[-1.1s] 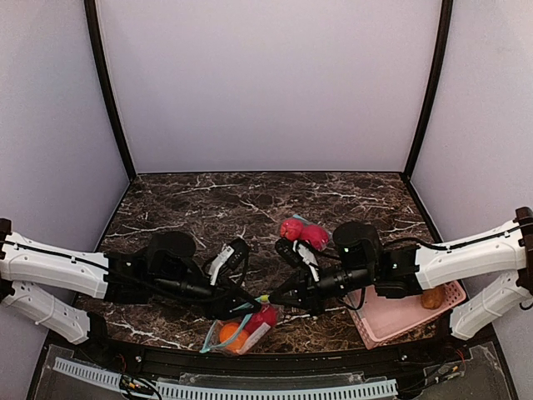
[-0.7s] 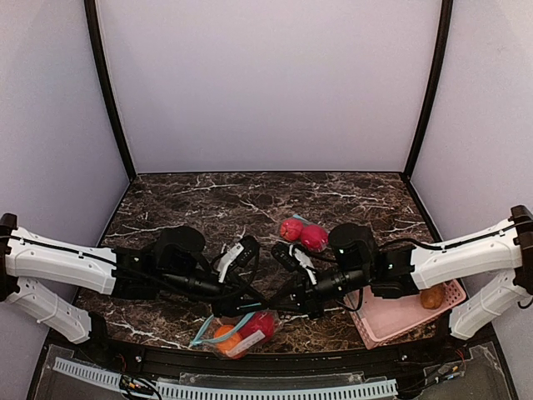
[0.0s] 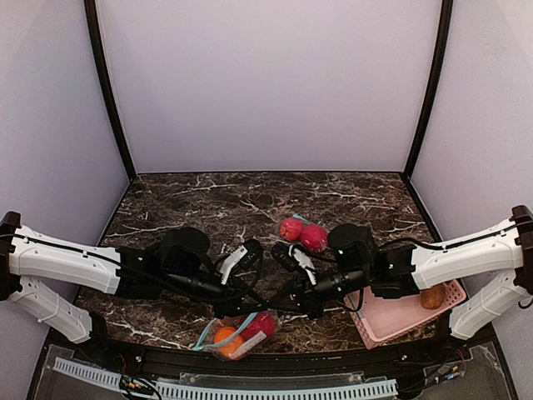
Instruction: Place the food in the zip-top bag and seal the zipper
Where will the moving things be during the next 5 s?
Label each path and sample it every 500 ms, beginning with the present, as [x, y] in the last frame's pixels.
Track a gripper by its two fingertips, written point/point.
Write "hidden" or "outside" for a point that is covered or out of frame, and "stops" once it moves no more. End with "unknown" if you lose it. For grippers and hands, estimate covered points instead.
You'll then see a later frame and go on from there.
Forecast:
clear zip-top bag with blue zipper: [238, 333] [240, 329] [243, 323] [252, 315] [265, 307] [271, 303] [279, 299] [292, 293] [295, 291] [291, 289] [293, 283]
orange fruit: [229, 341] [232, 336] [232, 328] [242, 323] [254, 320] [260, 316] [266, 311] [278, 306] [281, 303] [278, 299] [285, 293]
red fruit: [259, 326] [261, 320] [262, 318] [271, 311] [281, 303] [286, 299] [292, 296] [303, 291] [308, 289] [305, 290] [309, 282]
left gripper: [268, 304]/[266, 308] [270, 298]/[268, 302] [268, 297]/[267, 300] [267, 297]/[265, 301] [266, 298]/[264, 302] [265, 298]/[264, 301] [265, 297]/[263, 301] [265, 297]/[263, 300] [262, 294]/[261, 297] [257, 285]/[256, 288] [264, 279]/[262, 284]
right gripper: [268, 302]/[269, 306] [270, 296]/[271, 299] [276, 290]/[276, 293] [285, 282]/[286, 286] [296, 274]/[297, 277] [303, 270]/[304, 273] [310, 267]/[311, 270] [320, 261]/[321, 265] [325, 260]/[326, 263] [323, 261]/[324, 265] [319, 253]/[320, 258]

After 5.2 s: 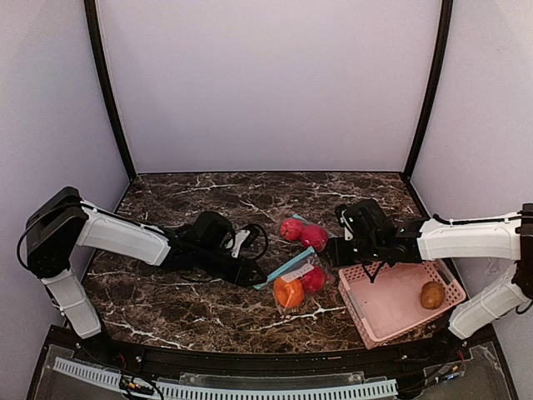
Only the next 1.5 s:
left gripper: [267, 277]/[265, 282] [252, 249]/[249, 254] [170, 220]/[168, 228] [136, 212]/[134, 224]
right gripper: [318, 250]/[319, 256] [326, 236]/[326, 244] [365, 221]/[366, 229] [389, 216]/[390, 226]

